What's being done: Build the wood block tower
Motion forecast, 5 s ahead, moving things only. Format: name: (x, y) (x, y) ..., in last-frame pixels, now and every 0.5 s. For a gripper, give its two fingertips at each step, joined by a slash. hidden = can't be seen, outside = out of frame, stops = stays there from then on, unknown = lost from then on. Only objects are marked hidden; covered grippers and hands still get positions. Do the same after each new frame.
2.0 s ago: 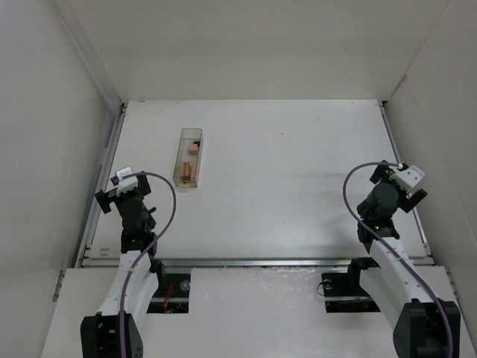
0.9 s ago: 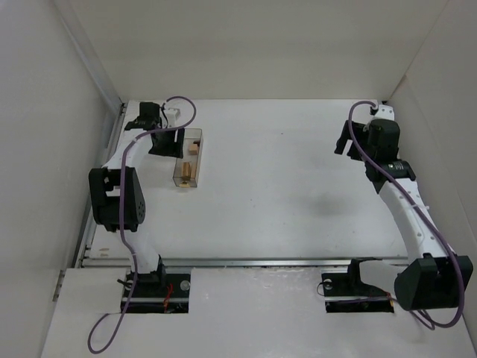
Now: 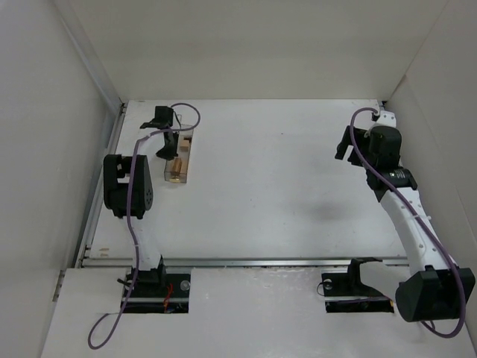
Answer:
clear plastic box: (180, 154) (206, 156) (217, 162) (216, 161) (214, 161) (217, 152) (211, 148) (180, 157) (181, 165) (174, 168) (174, 168)
striped brown wood block: (177, 166) hidden (214, 174) (213, 173) (211, 172) (218, 175) (234, 182) stops
light wood plank: (183, 167) hidden (219, 175) (218, 175) (215, 174) (217, 175) (225, 183) stops
wood cube with letter H: (185, 145) hidden hidden (221, 152) hidden hidden (268, 177) stops
dark red triangular block: (188, 139) hidden hidden (224, 148) hidden hidden (292, 166) (303, 167) hidden hidden hidden
robot's left gripper: (169, 158)/(171, 159) (191, 149)/(197, 157) (208, 143)/(229, 161) (208, 146)/(230, 157) (210, 154)/(223, 160) (219, 150)/(229, 161) (218, 138)/(231, 147) (175, 159)/(187, 157) (173, 165)/(182, 161) (158, 169)/(175, 164) (152, 150)/(172, 149)
robot's right gripper: (339, 146)/(365, 151) (341, 148)/(367, 154) (343, 150)/(369, 155) (340, 156)/(366, 161) (340, 157)/(367, 161) (340, 157)/(367, 161) (338, 158)/(366, 162) (298, 163)/(321, 163) (239, 163)/(262, 163) (231, 173)/(254, 174) (225, 178)/(242, 178)

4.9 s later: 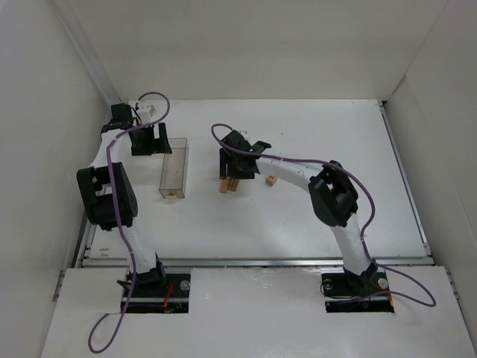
striped brown wood block: (234, 182) (237, 182) (246, 181) (258, 171) (260, 171) (262, 171) (259, 173) (254, 180) (250, 182) (250, 183) hidden
robot's left gripper: (152, 153)/(172, 152) (155, 144)/(176, 146) (163, 140)/(181, 146) (230, 125)/(229, 151) (259, 154)/(253, 175) (258, 160)/(254, 176) (257, 164)/(254, 174) (249, 174)/(249, 183) (245, 179)/(247, 186) (248, 180)/(250, 187) (247, 176)/(251, 192)
robot's right gripper: (224, 177)/(242, 177) (233, 181)/(240, 181) (242, 180)/(249, 178) (257, 173)/(262, 165) (255, 176)/(258, 167) (254, 175)/(257, 166) (254, 174)/(257, 164) (265, 181)/(281, 156) (290, 186)/(312, 166) (292, 187)/(315, 168) (292, 188)/(315, 170)

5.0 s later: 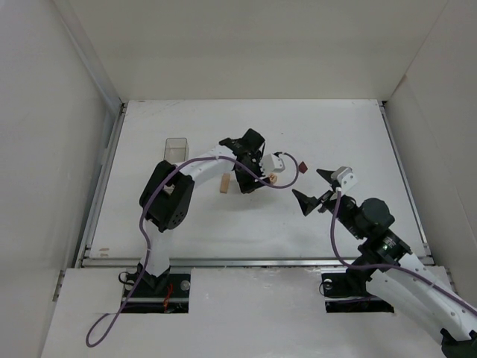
light wood plank: (225, 183) (225, 183) (225, 183) (225, 183) (224, 183) hidden hidden (251, 178) stops
robot's left gripper: (247, 176)/(251, 192) (234, 151)/(244, 170) (222, 169)/(237, 177) (223, 180)/(233, 186) (223, 180)/(228, 183) (249, 156)/(250, 162) (255, 173)/(255, 179) (253, 176)/(254, 182) (254, 175)/(254, 181) (254, 178)/(255, 184) (254, 180)/(255, 185)
robot's right gripper: (292, 188)/(315, 170) (290, 184)/(313, 169) (289, 176)/(313, 164) (293, 175)/(317, 163) (295, 175)/(320, 163) (299, 178)/(325, 166) (304, 179)/(330, 166) (304, 180)/(330, 168) stops

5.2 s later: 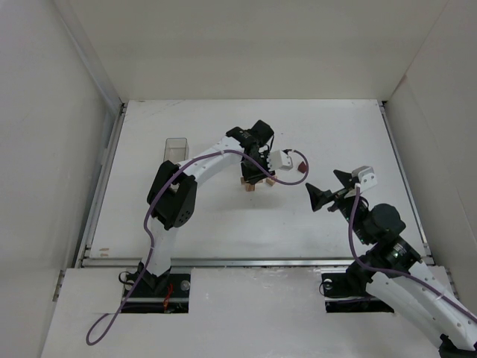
robot's left gripper: (254, 179)/(255, 184) (253, 177)/(254, 183) (253, 177)/(254, 183) (254, 178)/(254, 184) (253, 172)/(256, 188) (253, 137)/(261, 157) (203, 143)/(220, 156) (199, 147)/(216, 159) (199, 148)/(216, 160) (198, 147)/(215, 159) (189, 152)/(206, 162)
robot's right gripper: (306, 182)/(332, 170) (306, 182)/(332, 170) (306, 182)/(332, 170) (306, 182)/(332, 170) (308, 181)/(334, 171) (308, 132)/(337, 138) (281, 163)/(302, 174) (264, 166)/(281, 176) (269, 177)/(277, 182) (275, 168)/(283, 170) (248, 169)/(256, 166)

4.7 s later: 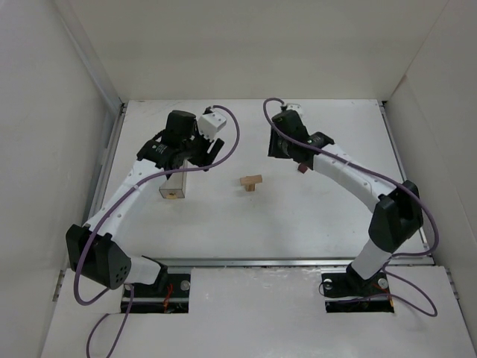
robot's left gripper: (197, 146)/(213, 159) (180, 156)/(198, 164) stops
robot's right gripper: (271, 150)/(280, 150) (245, 182)/(253, 179) (247, 178)/(255, 176) stops

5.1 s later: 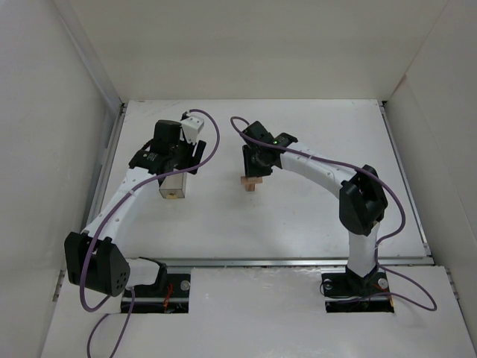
dark red triangular block: hidden hidden hidden (303, 167) (303, 167) (303, 167) (303, 167) (302, 166) (294, 149) (281, 138) hidden
robot's left gripper: (180, 155)/(197, 163) (180, 155)/(197, 163) (179, 155)/(197, 163) (178, 155)/(196, 163) (178, 155)/(196, 163) (178, 155)/(196, 163) (178, 155)/(196, 163) (177, 155)/(195, 163) (188, 146)/(204, 157) (245, 132)/(250, 160) (270, 137)/(270, 163)
robot's right gripper: (248, 176)/(256, 175) (247, 176)/(256, 176) (245, 176)/(259, 175) (279, 140)/(303, 143) (300, 160)/(321, 162) (294, 167)/(312, 168) (296, 166)/(309, 166) (301, 164)/(304, 164) (294, 146)/(296, 147) (281, 132)/(283, 133) (267, 145)/(268, 144)

